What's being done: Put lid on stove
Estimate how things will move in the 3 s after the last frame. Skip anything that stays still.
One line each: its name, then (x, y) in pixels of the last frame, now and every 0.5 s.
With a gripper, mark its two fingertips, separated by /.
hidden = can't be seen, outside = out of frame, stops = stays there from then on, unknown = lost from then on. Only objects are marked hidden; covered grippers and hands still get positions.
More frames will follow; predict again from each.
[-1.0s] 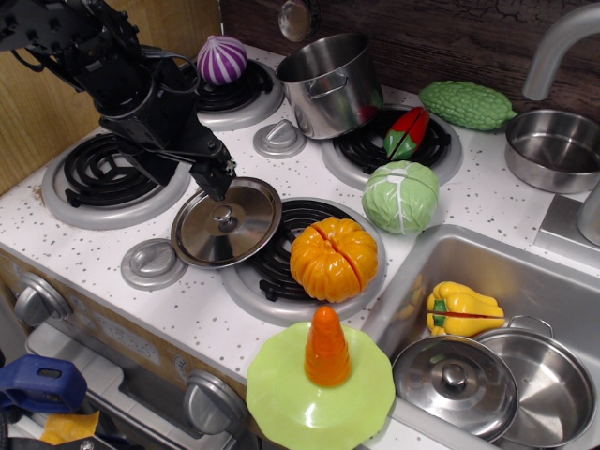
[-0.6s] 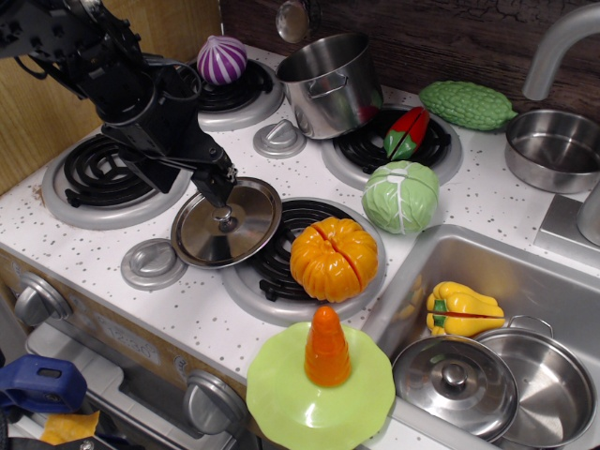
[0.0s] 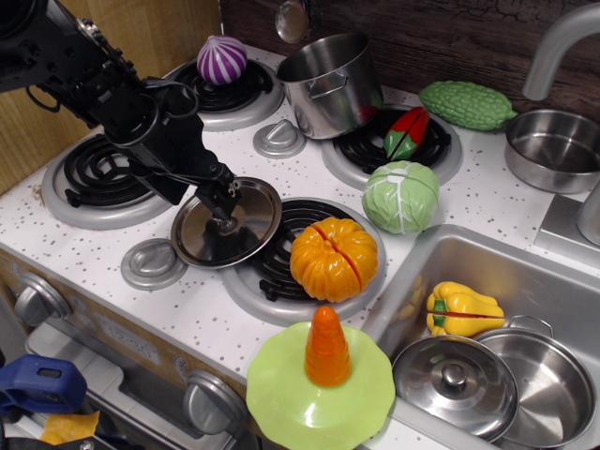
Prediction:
round steel lid with knob: (226, 223) (226, 223) (219, 215) (197, 191) (167, 157) (126, 151) (108, 154)
black robot gripper: (227, 217)/(176, 203) (235, 221)/(186, 207) (226, 218)/(202, 211) (202, 194)/(188, 189) (172, 158)/(159, 154) (131, 152)/(118, 148) (113, 157)/(100, 151)

